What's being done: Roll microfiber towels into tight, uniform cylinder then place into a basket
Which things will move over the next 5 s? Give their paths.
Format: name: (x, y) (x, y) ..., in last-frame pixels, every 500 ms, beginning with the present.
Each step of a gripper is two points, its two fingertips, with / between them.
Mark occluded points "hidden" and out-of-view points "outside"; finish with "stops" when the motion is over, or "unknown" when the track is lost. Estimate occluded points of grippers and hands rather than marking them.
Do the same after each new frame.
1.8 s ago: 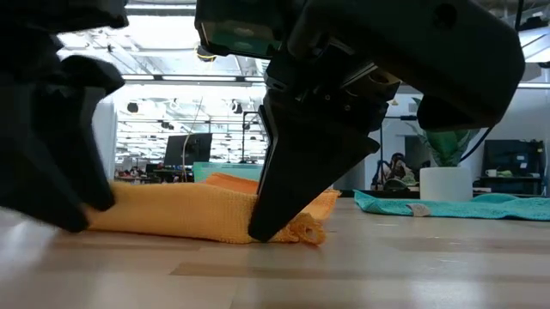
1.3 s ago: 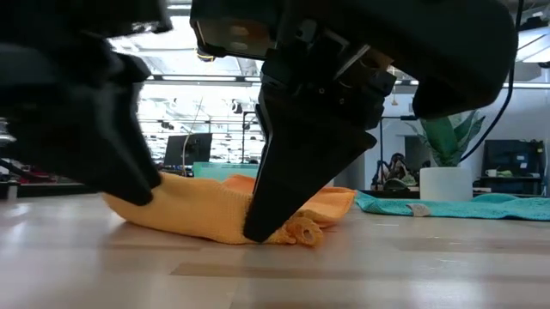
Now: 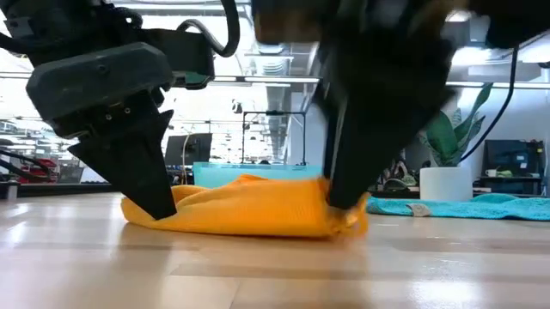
orange microfiber towel: (249, 208) (244, 203) (241, 206) (236, 210) (230, 208) (229, 205) (229, 205) (234, 206) (246, 207) (214, 212) (177, 214)
robot's left gripper: (138, 238)/(139, 249) (128, 243)/(135, 250) (129, 242)/(136, 249) (132, 242)/(139, 249) (133, 230)/(133, 240) (108, 148)/(94, 158) (110, 168)/(78, 192) (164, 209)/(145, 235) (171, 202)/(159, 224) (107, 228)/(105, 229) outside
robot's right gripper: (335, 220)/(326, 213) (354, 123)/(325, 107) (267, 210)/(258, 188) (288, 251)/(282, 222) (290, 261)/(289, 242) (293, 258)/(293, 253) (296, 260)/(295, 257) (297, 262)/(297, 259) (302, 266)/(301, 263) (304, 268)/(303, 265) (276, 249)/(272, 249)

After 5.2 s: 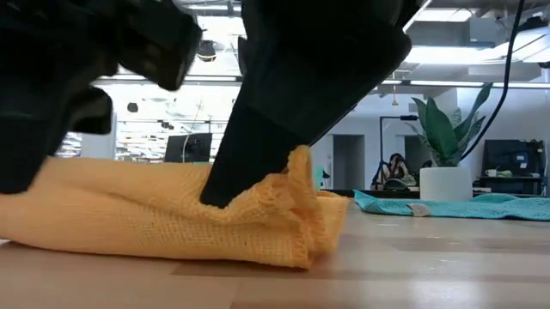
orange microfiber towel: (163, 213) (160, 190) (160, 185) (158, 197) (151, 207) (147, 209) (155, 205) (166, 201) (172, 201) (185, 206) (182, 208)
robot's left gripper: outside (51, 242)/(51, 241) (23, 246)/(23, 246) (20, 246)/(20, 246) (18, 247)/(18, 247) (20, 248)/(19, 247) (65, 199)/(55, 196) (96, 100)/(71, 91) (131, 164)/(112, 166) (152, 200)/(140, 206) (116, 227)/(115, 228)
robot's right gripper: (271, 248)/(269, 247) (274, 251)/(269, 249) (183, 30)/(171, 90) (148, 168)/(155, 163) (205, 212)/(212, 205) (226, 232)/(232, 224) (248, 242)/(252, 233) (249, 244)/(252, 235) (249, 245)/(252, 235) (249, 246)/(253, 236) (258, 251)/(260, 238)

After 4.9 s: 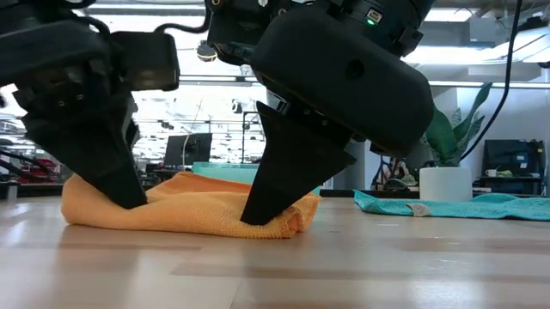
orange microfiber towel: (187, 208) (162, 207) (151, 205) (146, 204) (146, 205) (145, 204) stops
robot's left gripper: (132, 220)/(128, 223) (90, 235)/(91, 232) (81, 240)/(81, 238) (82, 240)/(82, 238) (83, 239)/(83, 238) (83, 239)/(80, 239) (94, 172)/(80, 167) (34, 14)/outside outside (0, 61)/outside (65, 118)/outside
robot's right gripper: (257, 250)/(260, 239) (254, 247)/(258, 228) (234, 161)/(232, 146) (222, 187)/(219, 170) (219, 246)/(218, 215) (236, 251)/(237, 241) (240, 256)/(241, 253) (242, 261)/(243, 258) stops

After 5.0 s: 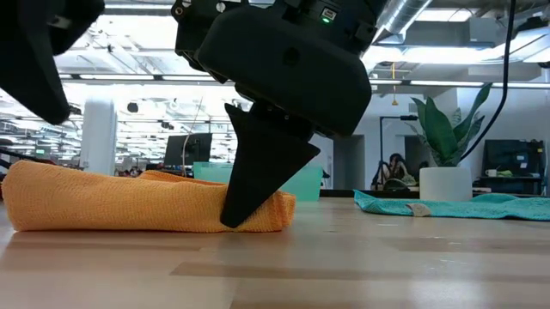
orange microfiber towel: (143, 202) (144, 203) (149, 203) (166, 204) (186, 205) (148, 209) (120, 201) (139, 215) (143, 218) (144, 213) (146, 203)
robot's left gripper: (65, 118)/outside (89, 207)/(25, 248) (85, 165)/(42, 192) (121, 201)/(101, 227) (119, 202)/(102, 224) (45, 210)/(39, 214) outside (41, 236)/(38, 239) (35, 241)/(31, 245) stops
robot's right gripper: (240, 261)/(241, 258) (240, 263)/(242, 260) (241, 264)/(242, 262) (241, 266)/(242, 263) (242, 271)/(243, 268) (237, 293)/(238, 290) (180, 269)/(183, 267) (205, 287)/(208, 284) (211, 288)/(219, 281) (233, 246)/(243, 239) (272, 151)/(261, 150)

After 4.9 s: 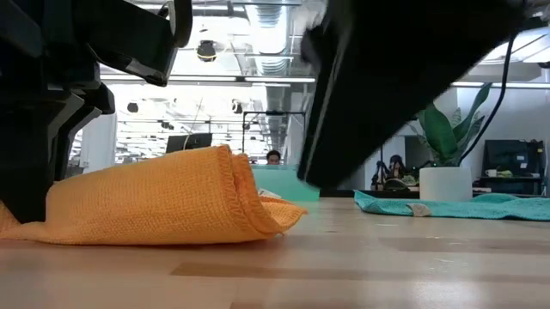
orange microfiber towel: (146, 203) (146, 203) (137, 209) (132, 208) (125, 203) (119, 197) (112, 195) (114, 201) stops
robot's left gripper: (35, 241)/(31, 244) (37, 241)/(32, 245) (38, 241)/(33, 245) (55, 236)/(44, 246) (66, 220)/(42, 234) (49, 128)/(22, 138) (58, 169)/(36, 183) (69, 200)/(53, 216) (69, 202)/(52, 218) (68, 200)/(46, 221) (61, 145)/(31, 164)
robot's right gripper: (313, 194)/(303, 186) (157, 142)/(168, 138) (227, 230)/(234, 218) (242, 234)/(249, 222) (244, 235)/(250, 223) (254, 240)/(259, 229) (262, 217)/(263, 203) (181, 167)/(191, 158) (192, 233)/(202, 220) (195, 249)/(202, 239) (196, 251)/(203, 242)

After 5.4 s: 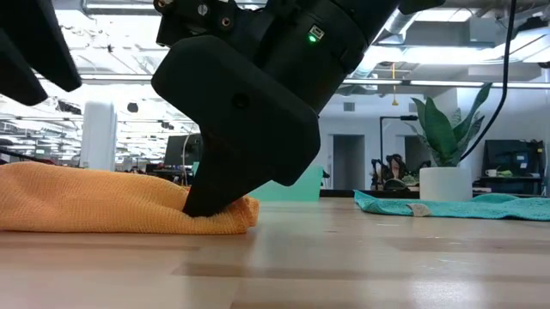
robot's left gripper: (78, 86)/(46, 99) (73, 163)/(51, 184) (69, 206)/(55, 222) (57, 219)/(44, 232) (57, 222)/(44, 235) (59, 222)/(46, 236) (59, 223)/(47, 236) (59, 223)/(47, 236) (66, 222)/(54, 235) stops
robot's right gripper: (197, 252)/(203, 242) (197, 252)/(204, 243) (197, 254)/(204, 245) (212, 220)/(222, 207) (245, 65)/(245, 67) (220, 239)/(217, 205) (202, 231)/(202, 189) (211, 237)/(220, 210) (211, 253)/(218, 230) (188, 173)/(198, 159) (199, 214)/(205, 194)

